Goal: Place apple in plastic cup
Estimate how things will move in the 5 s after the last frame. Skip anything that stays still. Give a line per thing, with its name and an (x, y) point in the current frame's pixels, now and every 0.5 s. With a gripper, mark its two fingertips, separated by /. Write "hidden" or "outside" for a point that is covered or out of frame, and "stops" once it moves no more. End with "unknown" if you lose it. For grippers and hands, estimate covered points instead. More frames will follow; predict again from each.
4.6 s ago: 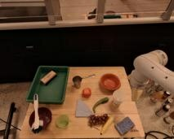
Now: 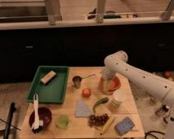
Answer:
robot's right gripper: (105, 90)/(101, 75) (105, 90)/(102, 74) (105, 89)/(102, 74) (105, 91)/(100, 75) (101, 94)/(90, 80) (99, 95)/(86, 84) (98, 97)/(84, 87) (97, 98)/(82, 89) (94, 99)/(81, 92) (90, 97)/(85, 94) (88, 95)/(87, 95)

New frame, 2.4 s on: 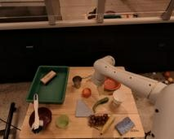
robot's right gripper: (100, 95)/(87, 83) (98, 96)/(84, 86) (97, 98)/(82, 88) (95, 99)/(80, 91) (90, 97)/(84, 94) (88, 95)/(87, 95) (88, 92)/(87, 92) (88, 89)/(87, 88) (87, 88)/(86, 88) (87, 91)/(86, 90) (86, 93)/(85, 93)

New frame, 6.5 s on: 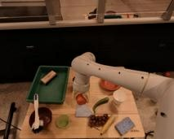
red apple: (81, 99) (76, 102) (72, 105) (70, 110) (69, 112) (67, 113) (66, 113) (62, 114) (60, 115) (59, 116) (63, 122)
robot's right gripper: (79, 102)/(78, 102) (74, 105)/(73, 105) (70, 109)/(69, 109) (68, 113)/(67, 113) (67, 116)/(66, 116) (67, 116)/(65, 116) (64, 117)/(62, 117) (62, 118)/(56, 118) (68, 118)/(47, 119) (69, 118)/(45, 119) (69, 118)/(45, 119)

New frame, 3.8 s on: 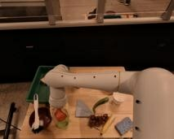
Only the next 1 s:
red apple: (60, 115) (58, 115) (61, 120)
robot's right gripper: (65, 119)/(50, 119) (68, 118)/(45, 119) (69, 118)/(45, 119)

